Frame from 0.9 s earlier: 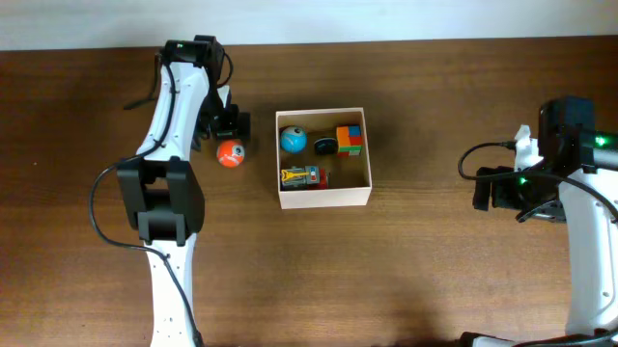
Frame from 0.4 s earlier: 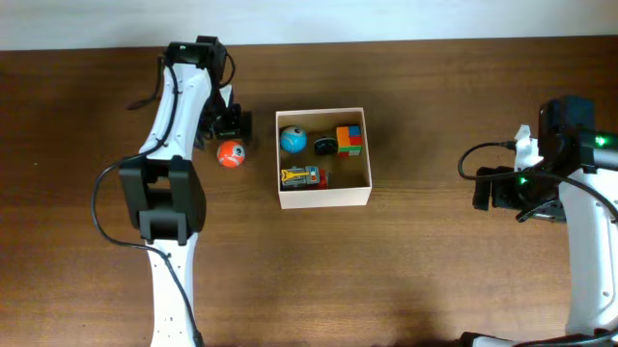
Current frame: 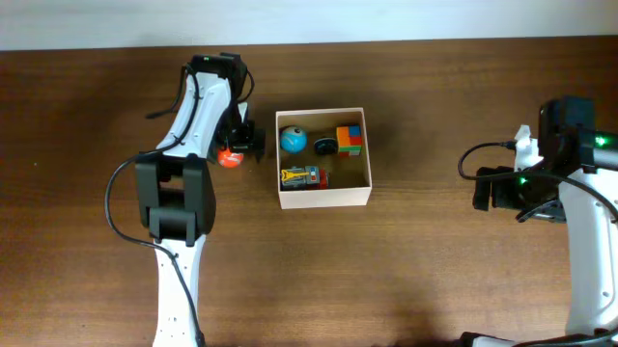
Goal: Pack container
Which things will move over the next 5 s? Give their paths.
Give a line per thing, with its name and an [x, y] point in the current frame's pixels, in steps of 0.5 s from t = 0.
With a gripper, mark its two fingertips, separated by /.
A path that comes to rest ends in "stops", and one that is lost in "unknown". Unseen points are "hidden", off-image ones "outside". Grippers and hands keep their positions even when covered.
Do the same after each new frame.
orange-red patterned ball: [231, 153] [233, 153] [234, 148] [238, 119] [288, 120] [334, 161] [345, 179] stops
robot's left gripper: [219, 160]/[259, 161] [223, 160]/[254, 160] [230, 151]/[249, 152] [230, 117]/[246, 118] [293, 118]/[318, 125] [284, 115]/[327, 128] [284, 115]/[327, 128] [294, 100]/[336, 114] [342, 46]/[382, 72] [275, 82]/[317, 108] [197, 142]/[247, 162]

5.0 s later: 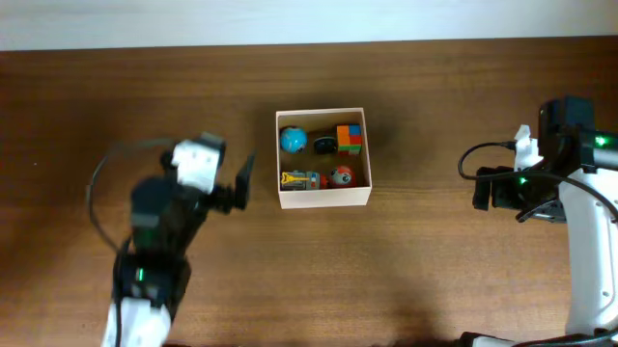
robot's left gripper: [197, 142]/[247, 162] [168, 194]/[223, 206] [169, 210]/[222, 220] [172, 215]/[223, 225] stops
robot's right gripper: [475, 202]/[528, 211] [475, 202]/[528, 212] [475, 202]/[528, 211] [475, 202]/[528, 212] [475, 202]/[528, 211] [475, 203]/[529, 212] [444, 133]/[499, 128] [440, 198]/[495, 191] [436, 211]/[490, 204] [428, 216]/[479, 209] [428, 216]/[479, 209]

